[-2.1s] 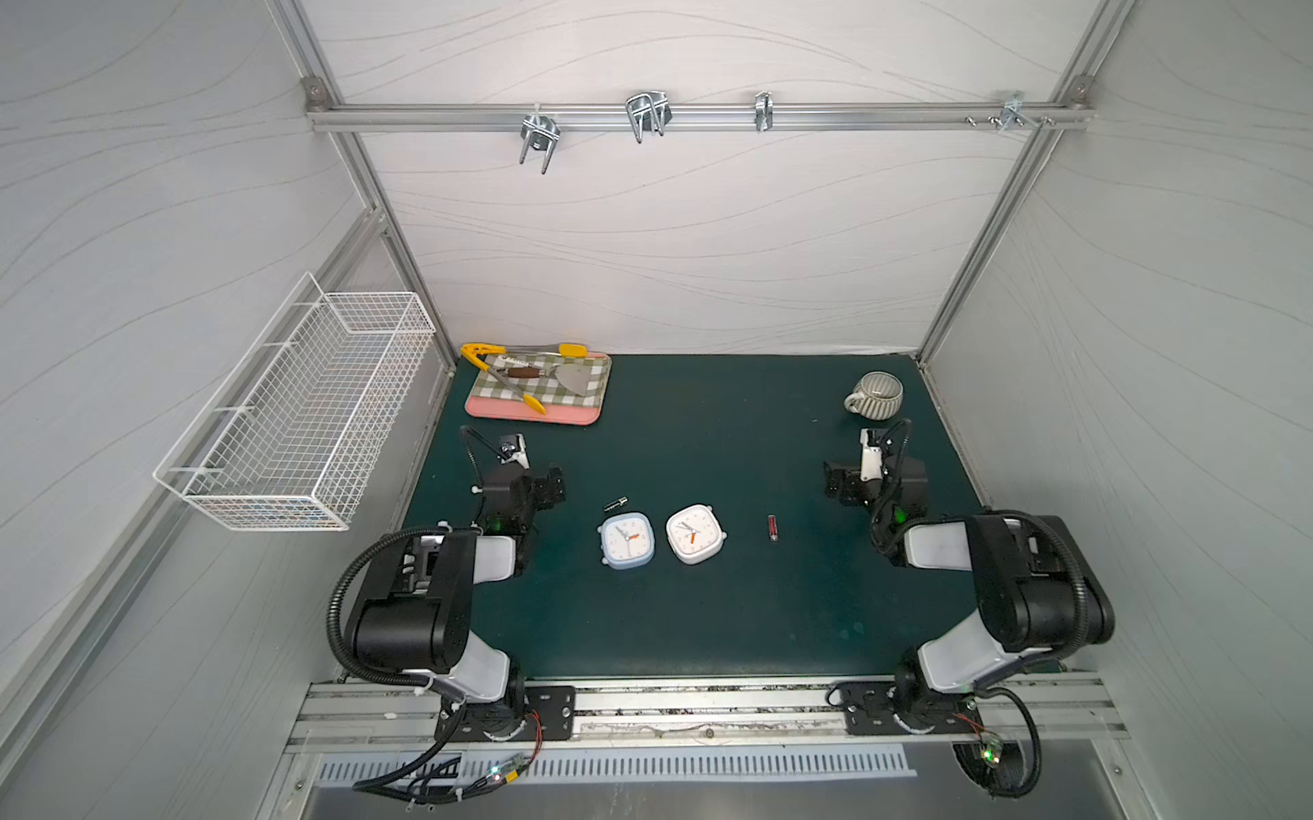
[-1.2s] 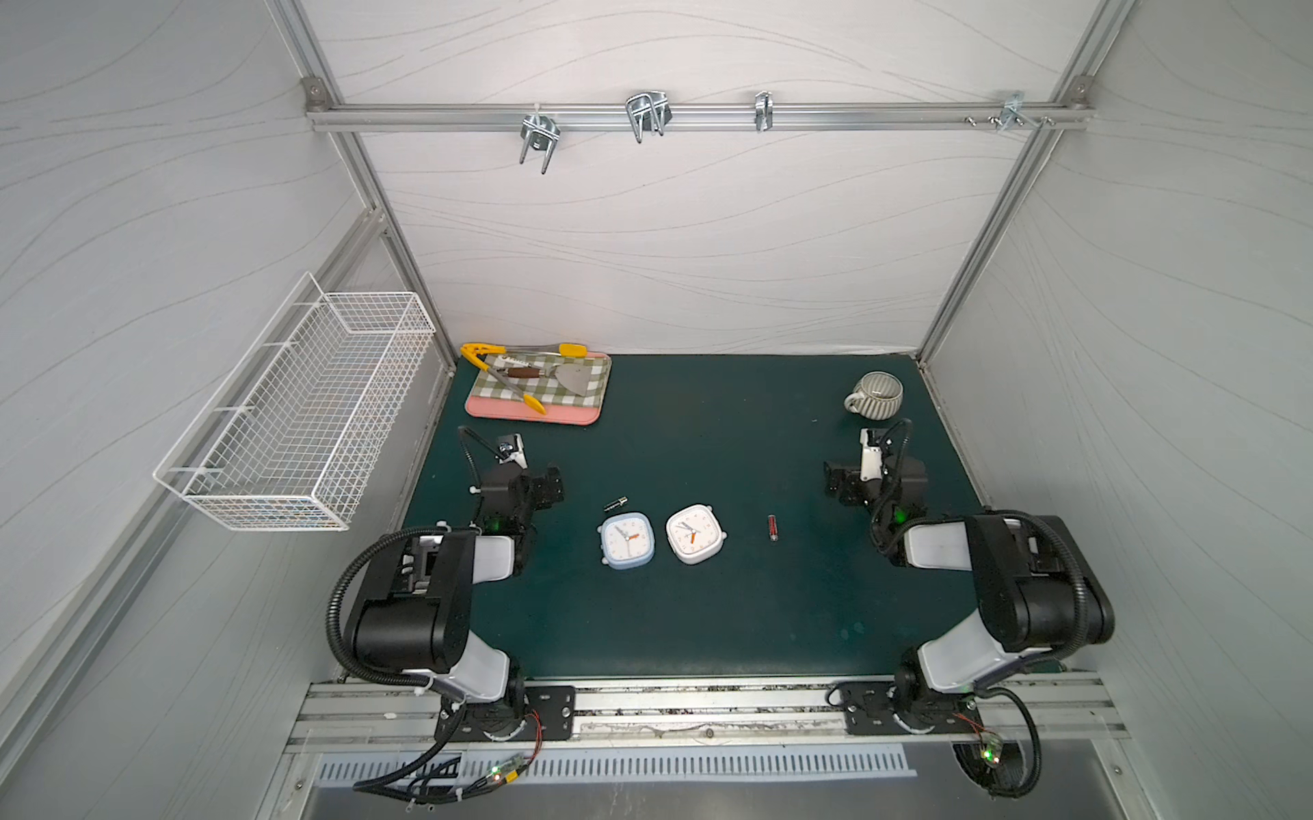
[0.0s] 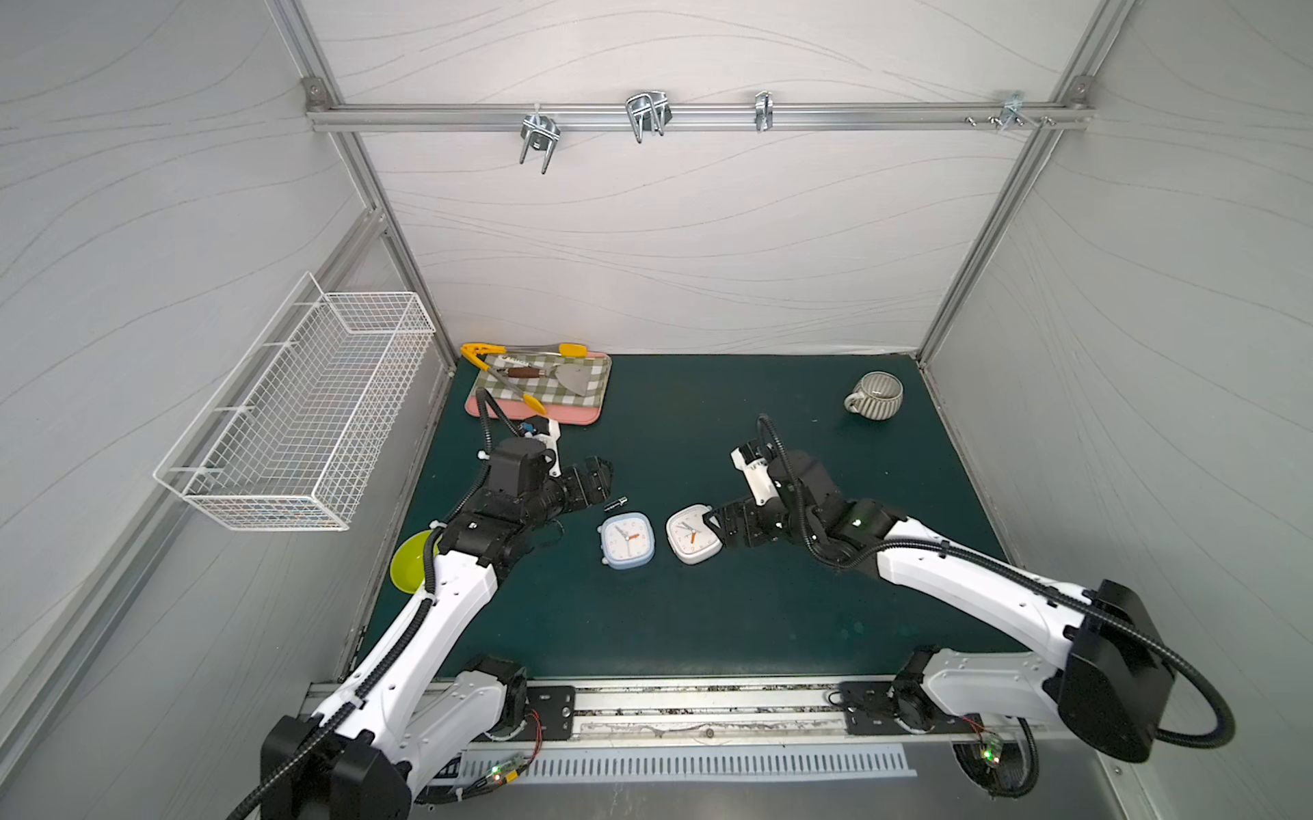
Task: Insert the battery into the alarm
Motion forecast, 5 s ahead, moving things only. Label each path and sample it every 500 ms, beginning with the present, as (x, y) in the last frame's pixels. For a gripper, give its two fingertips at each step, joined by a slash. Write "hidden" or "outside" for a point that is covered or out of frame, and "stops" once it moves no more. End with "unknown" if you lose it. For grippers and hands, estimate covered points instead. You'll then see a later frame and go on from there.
white alarm clock: (695, 533) (695, 533) (691, 533) (691, 532) (697, 517) (713, 501) (710, 494) stops
left gripper: (611, 496)/(609, 463) (642, 510)/(642, 479) (648, 512)/(648, 482) (648, 512)/(648, 482) (646, 510)/(646, 481) (655, 487)/(645, 464) (674, 494)/(677, 458) (685, 507)/(698, 465) (691, 503)/(699, 471) (695, 500)/(704, 474) (698, 496)/(712, 475)
right gripper: (714, 541)/(704, 515) (714, 541)/(717, 520) (697, 535)/(710, 521) (697, 533)/(710, 521) (702, 524)/(713, 509) (718, 517)/(725, 499) (717, 514)/(725, 497) (709, 510)/(719, 494) (707, 510)/(718, 494) (723, 512)/(728, 494) (751, 515)/(745, 494)

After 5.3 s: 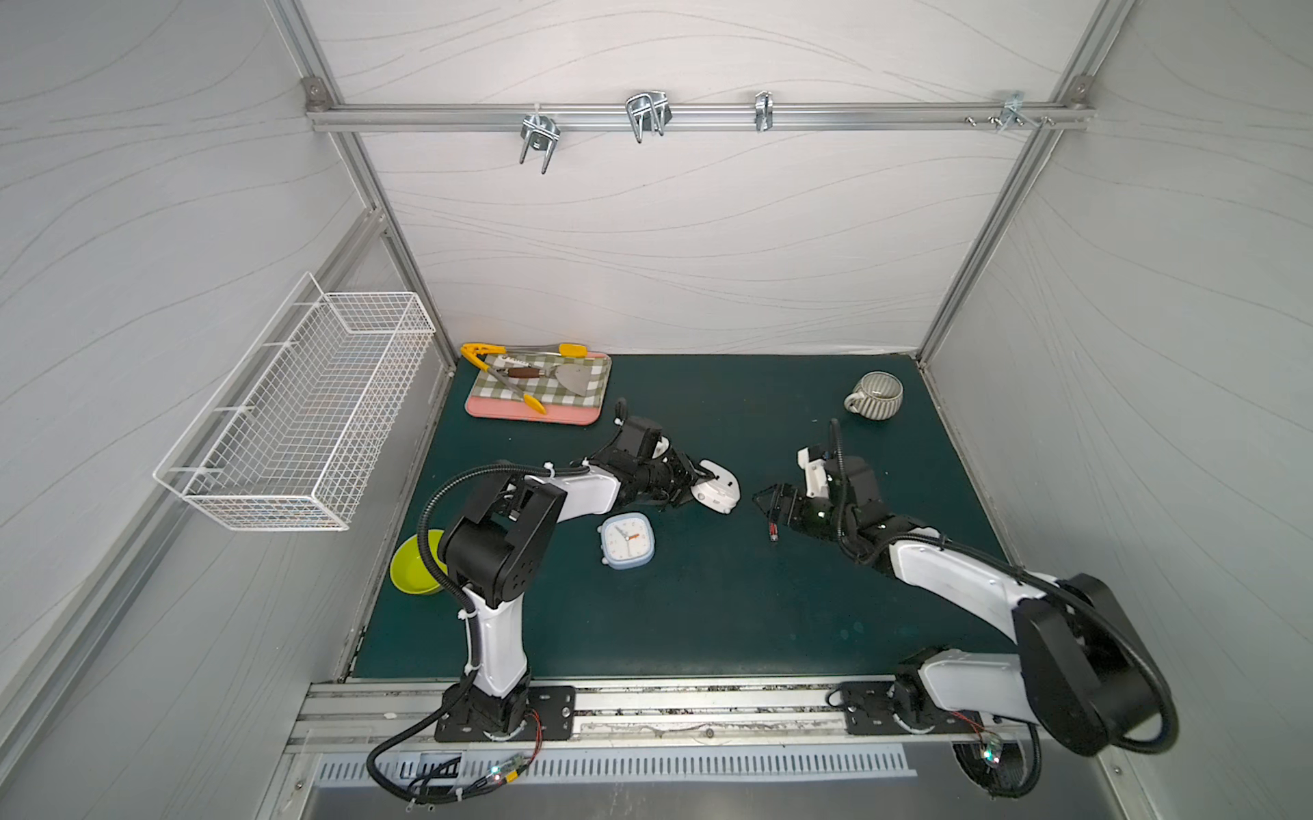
left gripper: (700, 494)/(716, 476) (699, 499)/(714, 477) (694, 507)/(714, 475) (696, 509)/(714, 489) (704, 517)/(729, 498) (706, 519)/(734, 502) (695, 488)/(710, 478) (710, 498)/(720, 490) (703, 488)/(717, 478) (698, 489)/(711, 481) (697, 493)/(710, 487)
right gripper: (767, 517)/(755, 494) (742, 498)/(726, 480) (741, 483)/(725, 467) (742, 479)/(728, 464) (739, 472)/(725, 458) (747, 469)/(732, 455) (751, 494)/(736, 480) (745, 484)/(730, 469) (752, 484)/(737, 469) (732, 499)/(722, 486) (728, 496)/(720, 487)

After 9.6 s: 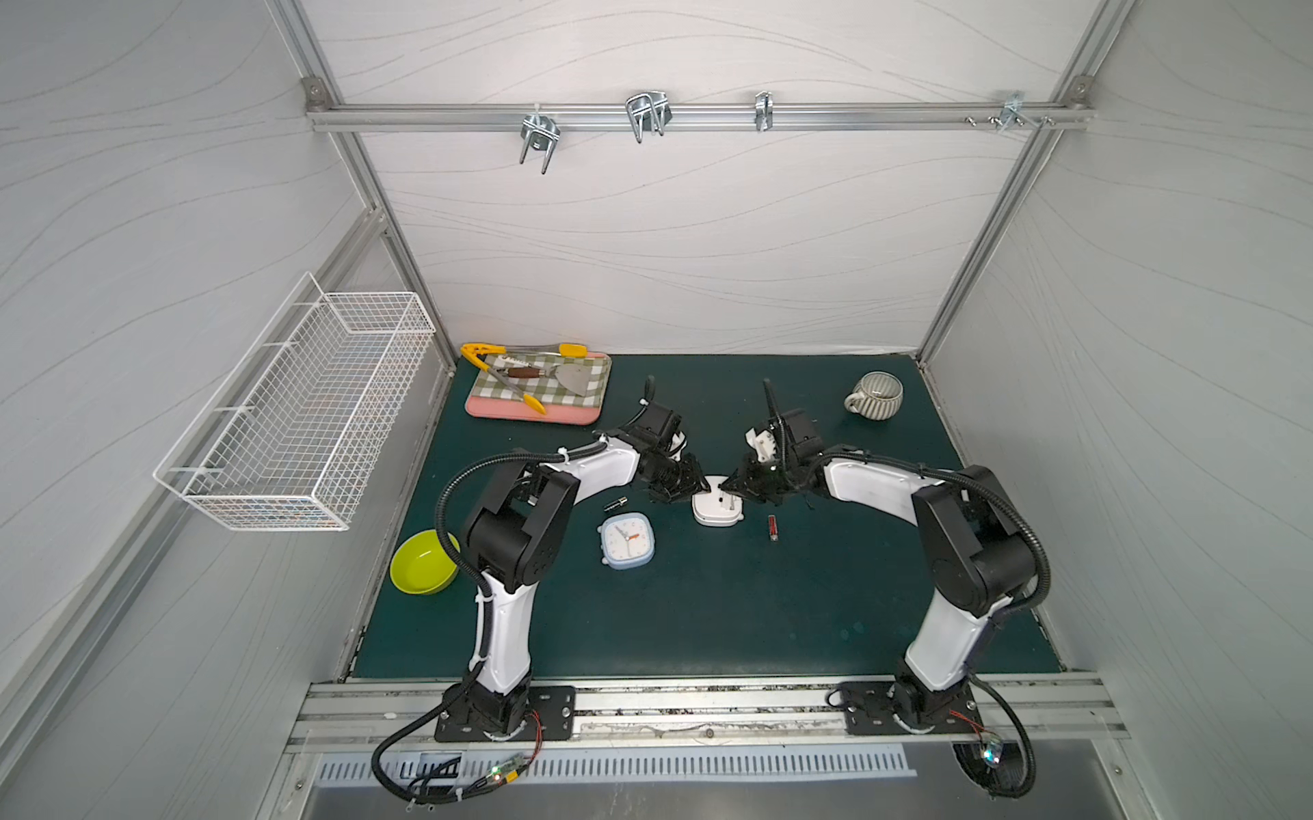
white battery cover: (718, 515) (718, 515) (718, 515) (718, 515) (718, 515) (720, 511) (725, 506) (738, 503) (772, 497) (780, 496) hidden
right gripper: (724, 492)/(718, 486) (724, 492)/(718, 486) (722, 496)/(716, 488) (724, 495)/(717, 486) (723, 495)/(717, 488) (723, 496)/(717, 490) (727, 496)/(720, 490) (738, 496)/(732, 488) (773, 493)/(767, 486) (787, 500)/(779, 487) (779, 521)/(767, 513)

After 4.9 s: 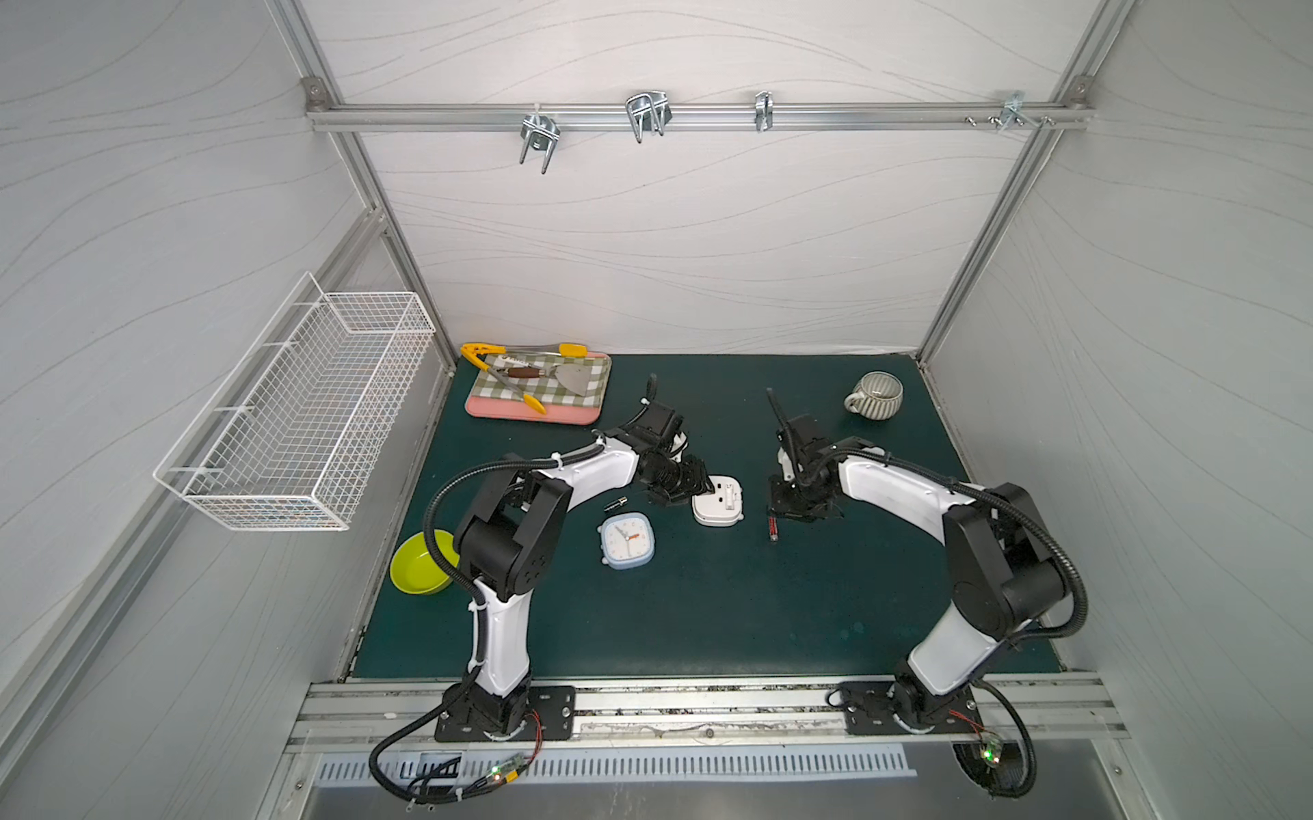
red battery: (771, 527) (771, 527) (771, 512) (765, 513) (759, 514) (755, 515) hidden (724, 535) stops
left gripper: (702, 494)/(714, 488) (702, 486)/(712, 478) (704, 488)/(716, 478) (702, 499)/(719, 479) (701, 510)/(722, 481) (674, 504)/(690, 471) (610, 474)/(604, 444) (623, 479)/(623, 449) (647, 492)/(653, 459) stops
right gripper: (780, 519)/(767, 510) (778, 529)/(767, 525) (778, 515)/(767, 508) (770, 516)/(761, 508) (763, 518)/(755, 508) (738, 528)/(731, 518) (686, 552)/(682, 540) (724, 542)/(720, 532) (730, 538)/(730, 526) stops

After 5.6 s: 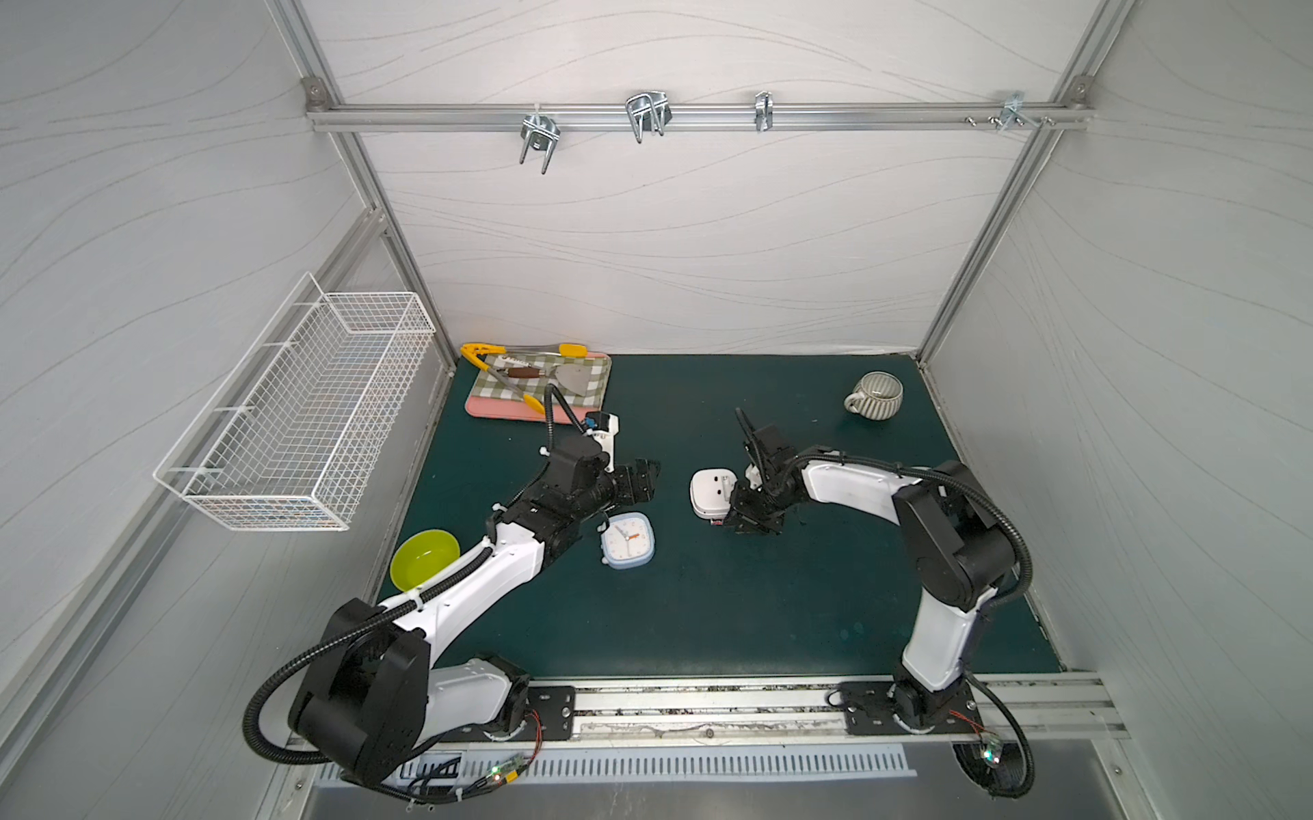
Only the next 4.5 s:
red battery: (720, 521) (722, 521) (722, 521) (723, 521) (726, 521) (730, 523) (772, 500) (777, 496) (777, 491) (775, 486)
left gripper: (652, 496)/(659, 465) (700, 537)/(704, 514) (720, 535)/(724, 510) (721, 532)/(724, 513) (726, 527)/(726, 515) (732, 529)/(730, 517) (773, 510)/(767, 497) (775, 508)/(769, 496) (775, 512)/(765, 495) (773, 519)/(757, 496)
right gripper: (726, 525)/(728, 515) (778, 522)/(769, 507) (808, 529)/(800, 515) (806, 527)/(798, 512) (806, 526)/(798, 512) (804, 525)/(796, 511) (793, 511)/(786, 495) (786, 503)/(780, 488) (782, 494)/(778, 484) (784, 486)/(780, 476)

